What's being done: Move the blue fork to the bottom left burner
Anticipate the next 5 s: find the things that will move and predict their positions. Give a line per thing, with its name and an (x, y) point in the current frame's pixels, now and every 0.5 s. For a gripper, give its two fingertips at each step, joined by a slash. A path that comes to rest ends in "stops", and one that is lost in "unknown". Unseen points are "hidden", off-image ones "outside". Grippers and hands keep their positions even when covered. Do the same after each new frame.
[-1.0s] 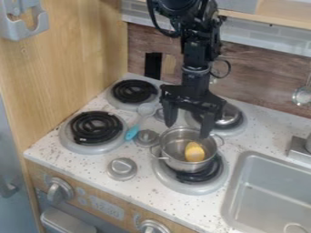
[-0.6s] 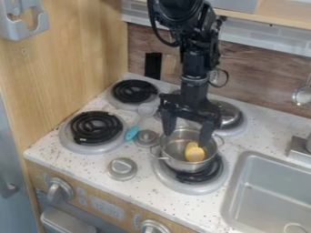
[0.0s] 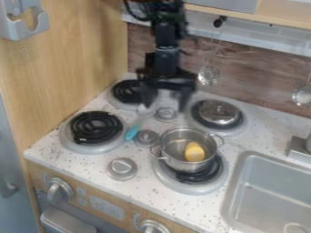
blue-handled grey spoon: (140, 121) (140, 121) (140, 121) (140, 121) (142, 121) (143, 120) (142, 116) (120, 118) (109, 117) (101, 116) (96, 116)
black robot gripper: (147, 107)/(182, 111) (127, 104)/(159, 108) (129, 111)/(156, 115) (129, 116)/(156, 121) (134, 119)/(153, 123) (140, 121)/(149, 123) (140, 114)/(146, 115) (118, 115)/(124, 116) (106, 115)/(116, 117) (95, 116)/(111, 118) (89, 116)/(108, 118)

